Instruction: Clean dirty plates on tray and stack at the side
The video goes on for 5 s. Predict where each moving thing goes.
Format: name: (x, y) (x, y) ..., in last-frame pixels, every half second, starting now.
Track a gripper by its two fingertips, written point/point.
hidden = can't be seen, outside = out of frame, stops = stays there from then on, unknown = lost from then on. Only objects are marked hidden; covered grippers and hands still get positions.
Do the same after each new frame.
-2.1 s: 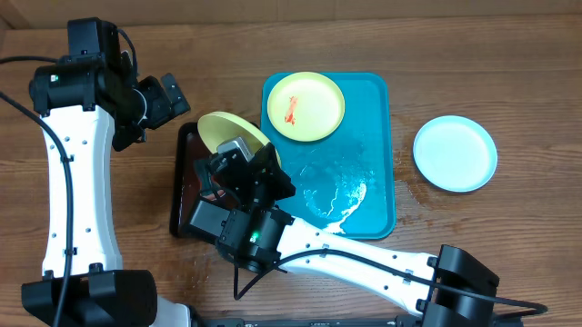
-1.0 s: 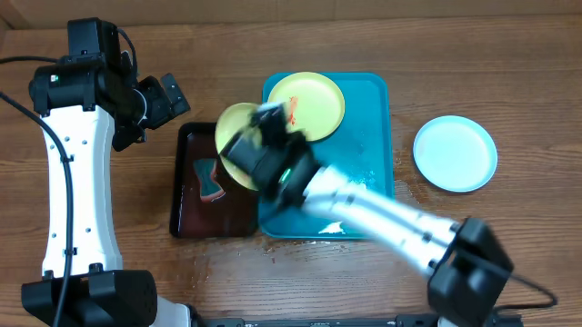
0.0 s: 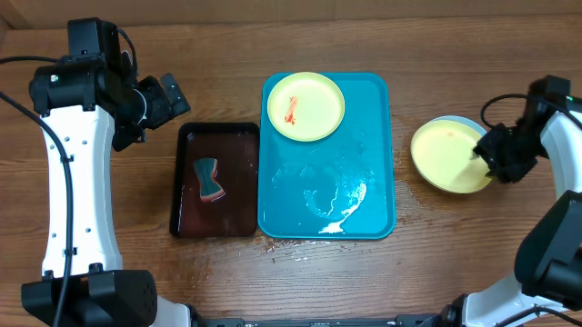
second yellow plate: (306, 106) (306, 106) (308, 111) (322, 132) (329, 159) (323, 168) stops
green and red sponge: (208, 180) (208, 180) (208, 180) (208, 180) (208, 180) (210, 182) (234, 178) (285, 164) (317, 157) (300, 168) (325, 165)
robot's left gripper: (142, 132)/(184, 105) (147, 131)/(189, 105) (148, 130)/(191, 107) (175, 130)/(222, 119) (192, 171)/(226, 161) (210, 187)/(212, 187) (213, 176)/(213, 176) (282, 131)/(282, 131) (331, 169)/(331, 169) (292, 172)/(292, 172) (336, 158)/(337, 158)
robot's right gripper: (468, 158)/(484, 173) (361, 93)/(384, 93) (340, 111)/(357, 110) (370, 135)/(370, 135) (364, 174)/(364, 174) (358, 182)/(368, 185) (365, 166)/(383, 170) (365, 172)/(366, 172) stops

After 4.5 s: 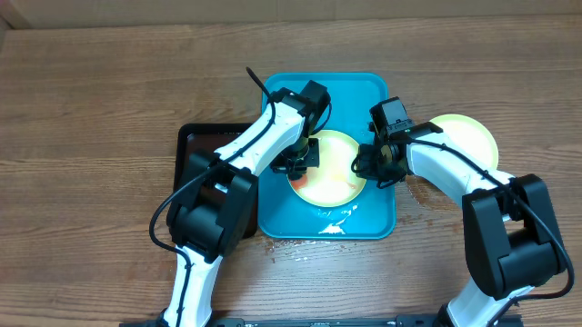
second yellow plate: (326, 168) (326, 168) (325, 168) (325, 167) (324, 165) (324, 163) (304, 158) (271, 153) (239, 147) (226, 145) (231, 143)
green and red sponge: (298, 168) (323, 165) (326, 164) (283, 169) (257, 174) (231, 180) (220, 183) stops
robot's left gripper: (293, 172)/(293, 172) (333, 157)/(333, 157) (318, 171)/(318, 171) (294, 172)/(294, 172) (234, 148)/(236, 148) (193, 181)/(233, 169) (142, 124)/(184, 98) (119, 132)/(162, 104) stops
robot's right gripper: (364, 173)/(364, 173) (364, 173)/(364, 173) (363, 174)/(363, 174) (363, 174)/(363, 174) (363, 174)/(364, 174) (368, 177)/(369, 177) (309, 132)/(309, 132) (273, 130)/(273, 130) (267, 141)/(267, 141) stops

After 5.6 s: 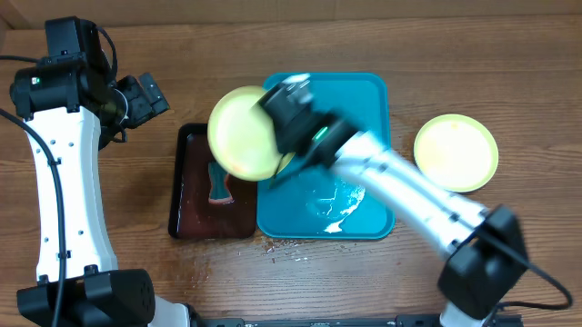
second yellow plate: (251, 133) (415, 97) (447, 156) (452, 153) stops
robot's left gripper: (116, 133)/(160, 105) (116, 132)/(160, 105) (116, 133)/(160, 105) (116, 132)/(160, 105) (116, 133)/(160, 105) (115, 132)/(160, 105) (115, 133)/(160, 105) (115, 133)/(160, 105) (115, 133)/(160, 105) (115, 127)/(166, 103) (89, 158)/(151, 136)
robot's right gripper: (301, 124)/(301, 124) (486, 130)/(486, 130) (471, 175)/(483, 188) (466, 135)/(489, 150) (414, 159)/(458, 171) (450, 166)/(506, 163) (425, 186)/(472, 184) (421, 185)/(467, 181) stops

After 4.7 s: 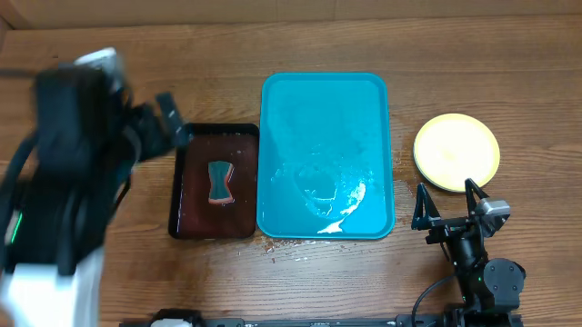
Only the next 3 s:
robot's left gripper: (108, 125)/(169, 105) (107, 173)/(163, 154) (146, 194)/(194, 187) (162, 196)/(205, 189) stops

